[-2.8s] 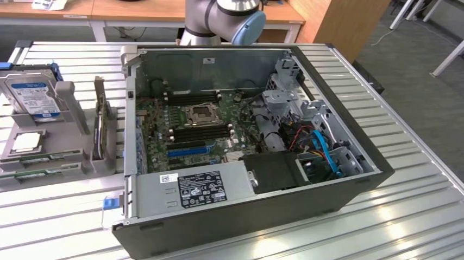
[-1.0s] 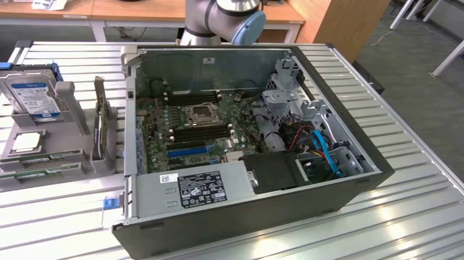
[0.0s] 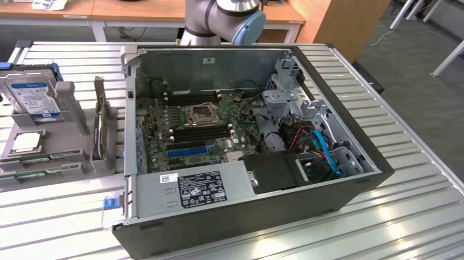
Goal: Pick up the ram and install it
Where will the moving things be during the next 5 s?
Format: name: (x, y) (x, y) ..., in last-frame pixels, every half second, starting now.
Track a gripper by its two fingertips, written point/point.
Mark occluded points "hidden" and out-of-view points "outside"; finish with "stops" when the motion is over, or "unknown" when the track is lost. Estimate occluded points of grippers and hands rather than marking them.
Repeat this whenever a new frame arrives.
black robot gripper: outside outside outside (1, 118)/(4, 108) (2, 121)/(5, 110) (3, 123)/(7, 112) (5, 125)/(8, 115) (6, 127)/(10, 117) (7, 129)/(11, 119) (9, 131)/(12, 121) (10, 133)/(14, 122)

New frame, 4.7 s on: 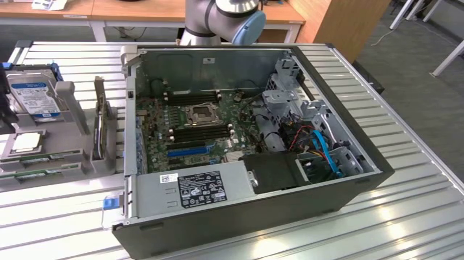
black robot gripper: (9, 132)/(13, 121) (11, 134)/(15, 123) (12, 135)/(16, 125) (13, 137)/(17, 126) (13, 138)/(17, 127) (14, 140)/(18, 128) (14, 141)/(18, 129) (15, 142)/(19, 130) (15, 143)/(20, 131) stops

